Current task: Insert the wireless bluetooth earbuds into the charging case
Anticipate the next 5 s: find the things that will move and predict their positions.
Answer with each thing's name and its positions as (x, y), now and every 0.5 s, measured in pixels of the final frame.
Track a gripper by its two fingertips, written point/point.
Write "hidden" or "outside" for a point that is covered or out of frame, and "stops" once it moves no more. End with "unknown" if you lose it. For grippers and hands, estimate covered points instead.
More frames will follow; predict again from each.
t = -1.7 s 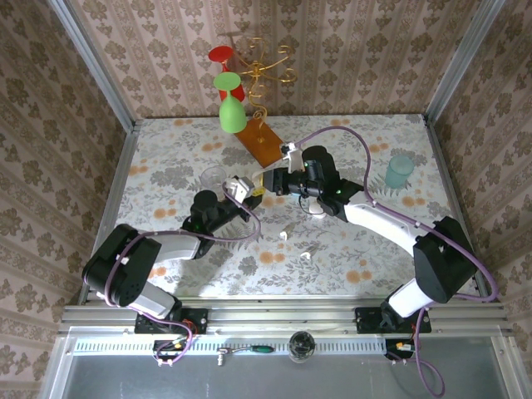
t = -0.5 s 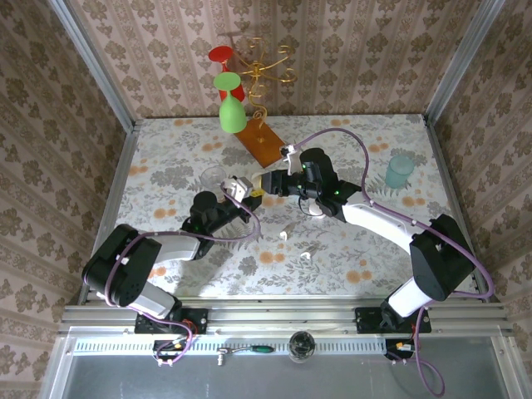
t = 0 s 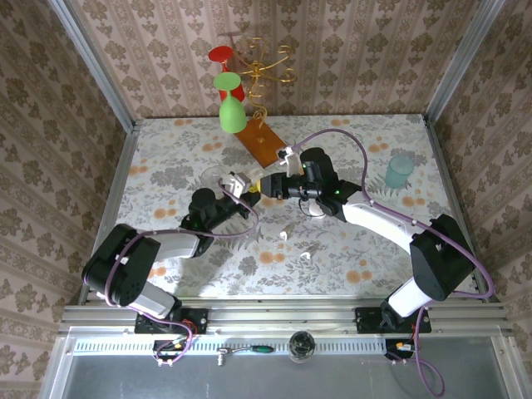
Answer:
round white case: (257, 179) (258, 179) (259, 179) (259, 180) (260, 183) (265, 191) (266, 195) (271, 203) (274, 212) (277, 204) (274, 198)
robot's left gripper: (260, 182)/(262, 185) (260, 183)/(262, 185) (262, 186)/(264, 188) (262, 187)/(264, 189) (259, 186)/(261, 188) (269, 197)/(271, 200) (267, 200)/(269, 203) (269, 201)/(270, 204) (276, 219)/(276, 222) (271, 208)/(274, 221) (244, 190)/(260, 213)
robot's right gripper: (257, 184)/(263, 183) (260, 183)/(268, 182) (261, 183)/(267, 182) (254, 189)/(260, 187) (262, 187)/(268, 185) (264, 175)/(277, 172) (265, 186)/(280, 183) (276, 209)/(287, 197) (275, 218)/(278, 209) (277, 211)/(278, 206) (280, 197)/(284, 196)

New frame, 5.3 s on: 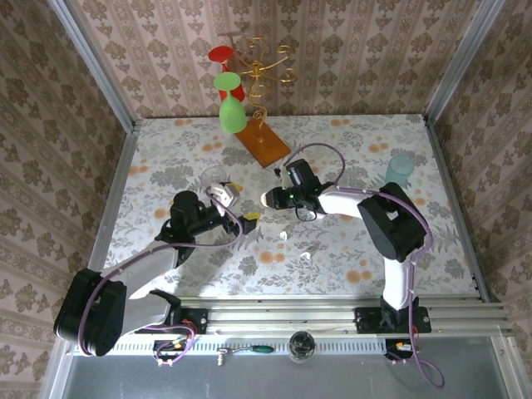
white hinged charging case: hidden hidden (352, 204) hidden hidden hidden (316, 182) (297, 193) (283, 203) stops
robot's left gripper: (243, 189)/(259, 212) (245, 192)/(261, 215) (267, 196)/(281, 221) (270, 194)/(284, 220) (270, 192)/(284, 218) (265, 192)/(281, 216) (244, 196)/(265, 210) (246, 195)/(265, 199) (271, 204)/(282, 208) (279, 207)/(280, 207) (276, 210)/(277, 212)
robot's right gripper: (268, 199)/(271, 199) (267, 194)/(281, 194) (340, 182)/(360, 190) (346, 198)/(367, 205) (347, 200)/(361, 204) (345, 200)/(356, 202) (322, 187)/(334, 185) (291, 203)/(300, 192) (281, 210)/(286, 196) (279, 213)/(284, 198) (286, 212)/(293, 190)

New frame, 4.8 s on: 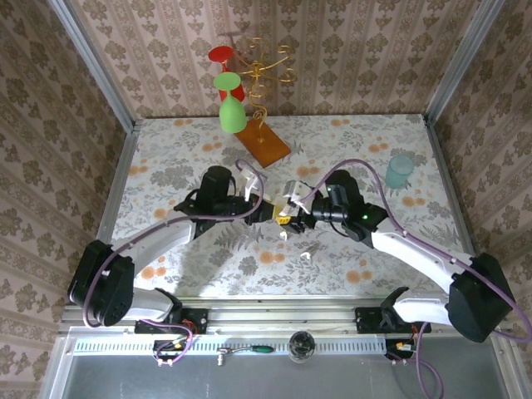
white hinged charging case: (282, 205) (283, 199) (283, 203) (282, 205) (284, 209) (285, 211) (285, 209) (286, 205) (273, 198) (257, 186) (255, 184)
robot's left gripper: (277, 208)/(279, 209) (279, 202)/(280, 205) (279, 208)/(279, 211) (279, 206)/(279, 212) (281, 207)/(282, 218) (285, 212)/(285, 218) (285, 213)/(285, 217) (285, 212)/(285, 215) (274, 206)/(275, 209) (256, 191)/(258, 195) (255, 191)/(257, 195)
robot's right gripper: (278, 217)/(285, 194) (287, 210)/(290, 195) (286, 206)/(287, 199) (286, 205)/(287, 200) (289, 207)/(289, 203) (289, 210)/(290, 206) (289, 211)/(293, 197) (293, 193)/(303, 181) (303, 181)/(320, 170) (302, 209)/(315, 209) (288, 231)/(297, 231)

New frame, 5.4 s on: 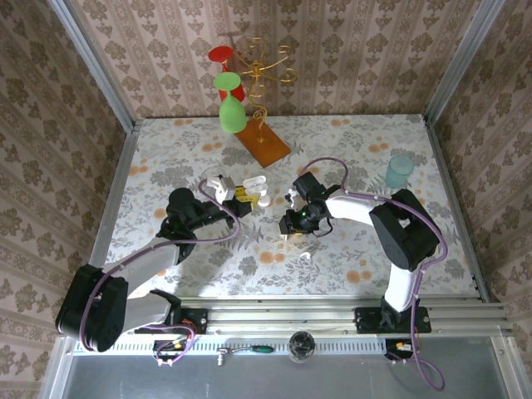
white hinged charging case: (255, 185) (255, 185) (256, 186) (260, 188) (267, 192) (274, 197) (279, 199) (283, 200) (286, 202) stops
white earbud: (283, 235) (287, 234) (295, 233) (297, 234) hidden hidden hidden hidden hidden hidden hidden
robot's left gripper: (255, 193)/(257, 196) (256, 193)/(257, 196) (256, 194)/(258, 197) (256, 194)/(258, 197) (258, 196)/(260, 199) (270, 204)/(272, 207) (282, 202)/(284, 205) (288, 204)/(289, 207) stops
robot's right gripper: (282, 232)/(290, 232) (283, 233)/(288, 233) (293, 229)/(300, 229) (292, 228)/(300, 229) (295, 227)/(300, 227) (304, 198)/(310, 199) (299, 191)/(304, 191) (294, 194)/(299, 194) (290, 194)/(295, 194) (288, 193)/(293, 193) (285, 195)/(292, 195)

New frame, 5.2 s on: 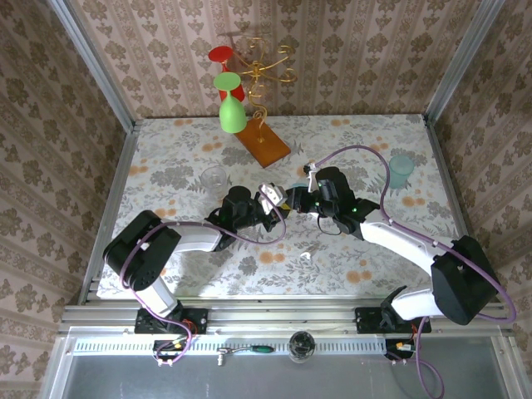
white hinged charging case: (287, 199) (287, 199) (289, 203) (290, 205) (290, 205) (290, 205) (290, 205) (288, 204) (279, 199) stops
robot's left gripper: (290, 202)/(292, 205) (290, 202)/(292, 205) (289, 204)/(291, 207) (290, 207)/(292, 210) (290, 207)/(292, 210) (290, 207)/(291, 210) (290, 207)/(292, 210) (291, 206)/(292, 209) (275, 202)/(277, 205) stops
robot's right gripper: (286, 194)/(293, 194) (290, 196)/(294, 196) (291, 199)/(293, 200) (291, 202)/(296, 205) (292, 201)/(297, 204) (294, 203)/(296, 204) (292, 202)/(297, 205) (294, 195)/(303, 200) (311, 202)/(323, 206) (307, 238)/(319, 240) (306, 257)/(314, 258)

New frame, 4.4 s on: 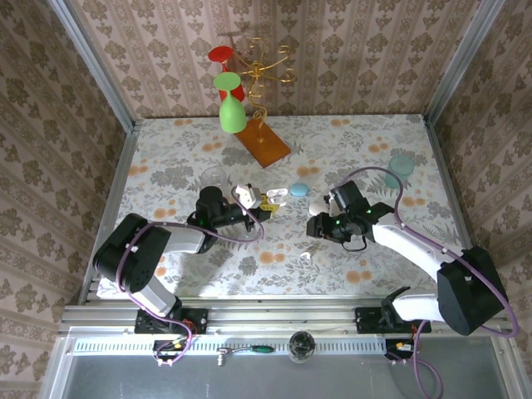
white earbud: (305, 255) (305, 255) (308, 253) hidden hidden (314, 249) hidden hidden (312, 253) stops
robot's right gripper: (308, 232)/(320, 235) (305, 255)/(314, 257) (309, 255)/(312, 256) (322, 249)/(324, 249) (317, 250)/(324, 251) (311, 239)/(321, 241) (310, 249)/(318, 251) (310, 247)/(317, 249) (308, 244)/(320, 247) (302, 241)/(314, 243) (310, 248)/(318, 249)

